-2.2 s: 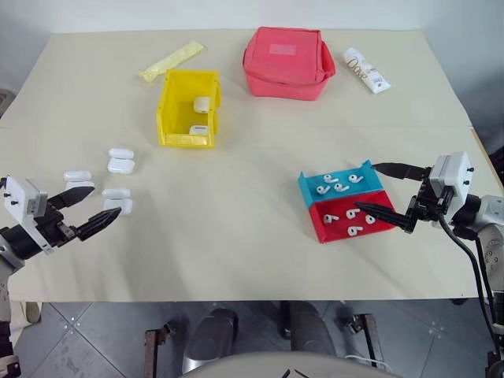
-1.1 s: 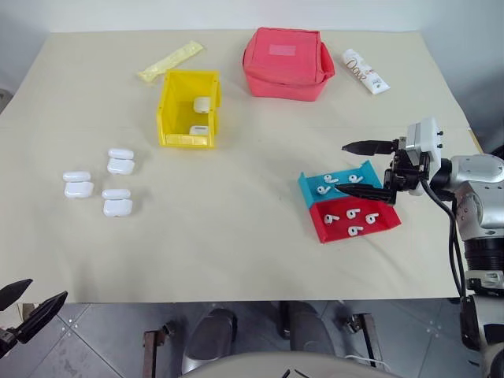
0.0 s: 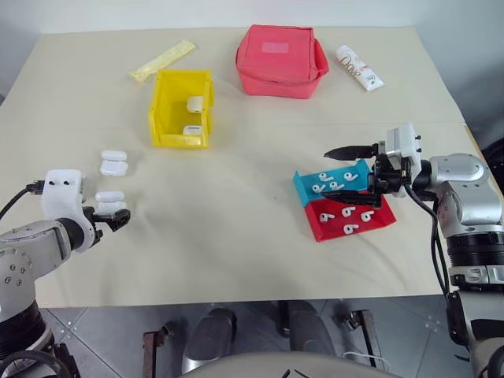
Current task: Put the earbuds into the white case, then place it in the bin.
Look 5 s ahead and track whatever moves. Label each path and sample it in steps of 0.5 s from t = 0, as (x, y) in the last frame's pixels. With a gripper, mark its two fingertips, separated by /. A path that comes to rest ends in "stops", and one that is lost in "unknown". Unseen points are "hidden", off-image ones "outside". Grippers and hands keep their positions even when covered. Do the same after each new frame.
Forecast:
white earbud charging case: (112, 205) (113, 204) (117, 202) (130, 202) (191, 197) (241, 199) (253, 210) (262, 217) stops
left gripper: (91, 209)/(128, 212) (97, 205)/(131, 208) (102, 201)/(135, 203) (116, 200)/(147, 203) (188, 188)/(207, 207) (246, 184)/(255, 216) (259, 194)/(267, 227) (267, 201)/(276, 235) stops
right gripper: (324, 155)/(320, 194) (324, 158)/(320, 197) (325, 158)/(321, 198) (327, 156)/(323, 195) (353, 167)/(338, 202) (404, 199)/(377, 228) (396, 206)/(374, 236) (373, 200)/(360, 227) (363, 204)/(355, 226) (358, 218)/(351, 239) (354, 219)/(348, 239)

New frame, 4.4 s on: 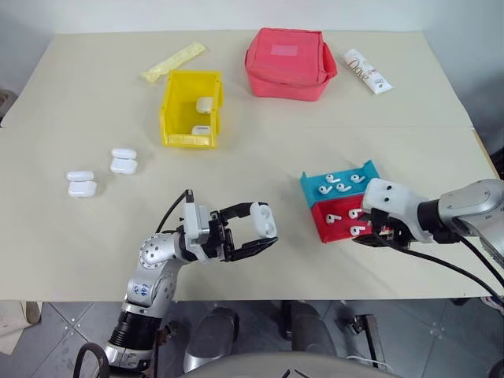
white earbud charging case: (264, 220) (264, 220) (264, 220) (263, 218) (273, 216) (280, 210) (281, 203) (283, 200) (282, 196) (277, 188) (254, 175)
white earbud: (357, 231) (355, 230) (354, 230) (354, 230) (322, 207) (297, 189) (288, 186) (284, 187) (286, 188) (282, 182) (257, 169)
left gripper: (268, 205)/(278, 238) (268, 204)/(278, 237) (268, 203)/(279, 237) (267, 202)/(278, 236) (279, 200)/(286, 235) (287, 194)/(293, 231) (288, 188)/(295, 224) (289, 185)/(297, 222) (288, 182)/(295, 218) (286, 174)/(289, 209) (261, 162)/(268, 193)
right gripper: (358, 217)/(352, 239) (354, 219)/(349, 239) (351, 221)/(346, 239) (349, 225)/(346, 235) (320, 201)/(317, 212) (296, 182)/(292, 195) (286, 178)/(282, 191) (283, 180)/(279, 192) (287, 179)/(282, 196) (295, 162)/(284, 202) (357, 179)/(340, 213)

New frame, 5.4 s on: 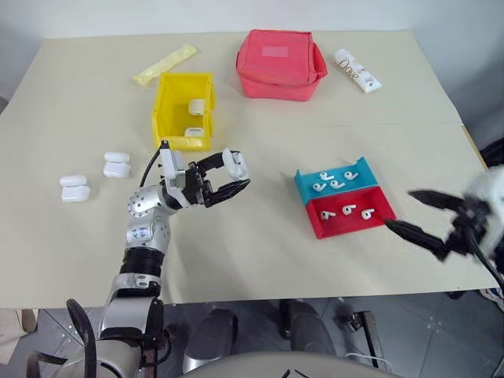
white earbud charging case: (235, 165) (245, 180) (246, 184) (248, 188) (247, 189) (247, 187) (254, 179) (270, 175) (281, 171) stops
white earbud: (237, 158) (247, 172) (247, 177) (250, 181) (247, 182) (248, 180) (255, 172) (273, 167) (285, 163) stops
white earbud: (326, 176) (328, 176) (328, 176) (325, 176) (324, 175) (324, 172) (319, 157) (299, 161) (286, 163) (286, 170) (286, 174)
left gripper: (240, 152)/(250, 180) (249, 165)/(261, 195) (249, 169)/(262, 198) (251, 173)/(265, 203) (250, 174)/(264, 203) (249, 172)/(264, 201) (257, 165)/(270, 195) (275, 161)/(285, 193) (288, 157)/(295, 191) stops
right gripper: (407, 192)/(384, 222) (362, 159)/(350, 173) (339, 158)/(331, 169) (326, 169)/(320, 180) (324, 169)/(318, 179) (323, 168)/(319, 174) (319, 151)/(314, 159) (301, 155)/(295, 165) (289, 158)/(282, 167) (287, 165)/(280, 174) (292, 165)/(285, 177)

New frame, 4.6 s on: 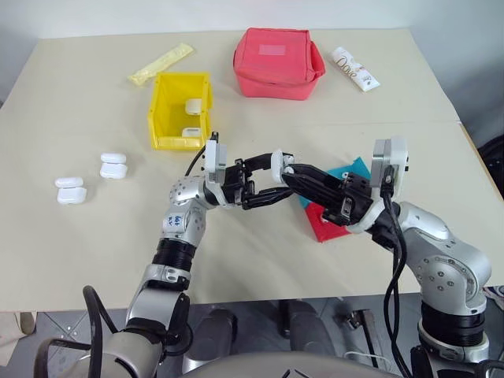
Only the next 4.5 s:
white earbud charging case: (282, 169) (280, 170) (279, 171) (276, 170) (279, 172) (281, 174) (277, 165) (237, 132) (194, 107) (190, 117)
left gripper: (293, 156)/(295, 189) (290, 157)/(294, 190) (288, 158)/(292, 191) (284, 157)/(289, 190) (285, 159)/(290, 191) (287, 160)/(291, 193) (281, 151)/(286, 181) (237, 120)/(249, 144) (187, 91)/(209, 111) (176, 102)/(201, 133)
right gripper: (288, 165)/(281, 175) (293, 165)/(286, 178) (297, 166)/(290, 181) (303, 165)/(295, 180) (285, 161)/(280, 173) (267, 158)/(264, 167) (291, 161)/(289, 166) (327, 160)/(319, 176) (340, 164)/(323, 198) (339, 170)/(322, 206)

